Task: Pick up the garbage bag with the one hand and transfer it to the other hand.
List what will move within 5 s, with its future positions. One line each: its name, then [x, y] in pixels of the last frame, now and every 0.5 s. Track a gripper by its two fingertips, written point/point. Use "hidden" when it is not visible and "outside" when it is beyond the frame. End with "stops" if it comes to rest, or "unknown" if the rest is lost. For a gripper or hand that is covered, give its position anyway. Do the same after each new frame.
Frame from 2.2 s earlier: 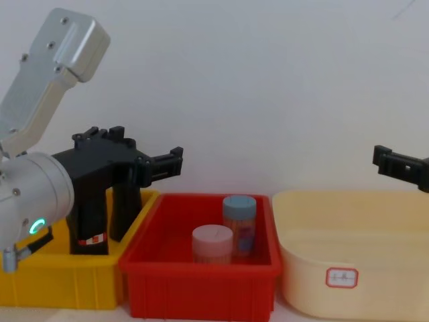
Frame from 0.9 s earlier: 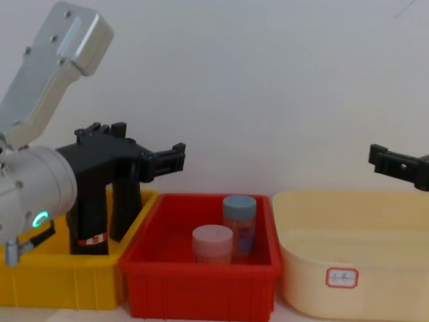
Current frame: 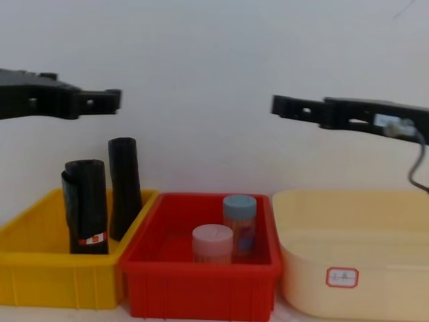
left gripper: [119, 101]/[51, 82] [67, 125]/[3, 113] [55, 150]/[0, 149] [76, 168]/[17, 161] [97, 178]/[46, 173] [116, 183]/[67, 180] [122, 184]/[74, 178] [117, 184]/[76, 179] stops
right gripper: [282, 107]/[273, 105] [225, 106]/[219, 104] [204, 116]/[199, 115] [196, 127]/[190, 127] [186, 129]/[180, 128] [177, 132]/[172, 131] [173, 146]/[169, 145] [174, 175]/[173, 174] [178, 201]/[181, 198] [184, 218]/[185, 215] [190, 235]/[188, 231]

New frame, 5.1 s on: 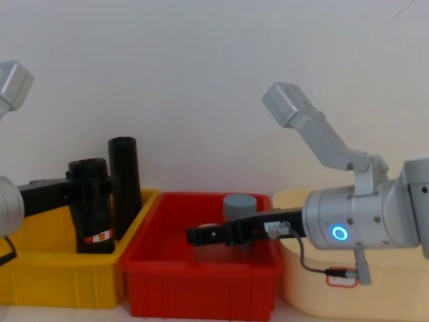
black garbage bag roll with label: [92, 207] [92, 207] [92, 207] [93, 204] [102, 160] [140, 100] [195, 72] [248, 91] [275, 106] [296, 114] [318, 123]
toothpick jar with pink lid: [212, 251] [212, 251] [212, 251] [211, 246] [212, 199] [253, 124] [317, 75] [389, 101] [421, 157] [418, 198] [416, 238]
left gripper: [115, 184]/[78, 179] [115, 184]/[78, 179] [115, 184]/[78, 179] [117, 178]/[79, 174] [127, 120]/[86, 116] [162, 54]/[122, 51] [215, 23]/[176, 22] [268, 41]/[231, 43] [295, 56]/[258, 58] [317, 65]/[280, 66] [338, 74]/[302, 75]
right gripper: [192, 238]/[189, 235] [193, 238]/[190, 235] [194, 238]/[191, 235] [193, 232]/[190, 229] [195, 173]/[193, 171] [239, 95]/[236, 92] [304, 47]/[300, 44] [377, 74]/[371, 72] [411, 122]/[405, 119] [409, 136]/[403, 132] [408, 149]/[401, 146]

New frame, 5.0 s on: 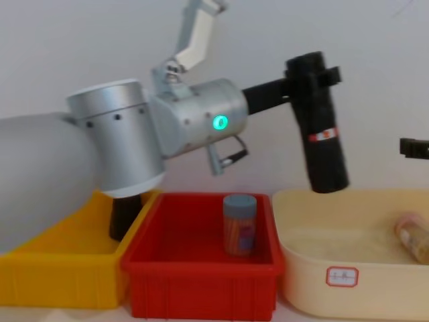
black garbage bag roll with label: [318, 123] [373, 134] [375, 144] [377, 144] [381, 142] [382, 142] [382, 142] [381, 141] [401, 130] [417, 202] [422, 236]
left gripper: [338, 74]/[302, 75] [401, 87]/[363, 85] [406, 98]/[367, 95] [409, 97]/[369, 94] [414, 95]/[374, 91] [415, 93]/[375, 91] [421, 92]/[373, 90] [427, 91]/[370, 88] [428, 91]/[369, 93] stops
right gripper: [408, 149]/[401, 146] [385, 158]/[390, 156] [387, 170]/[391, 168] [383, 176]/[418, 170] [346, 168]/[377, 164] [342, 164]/[373, 159] [344, 162]/[372, 158] [346, 160]/[371, 156] [369, 147]/[390, 146] [391, 133]/[421, 131] [397, 128]/[428, 126]

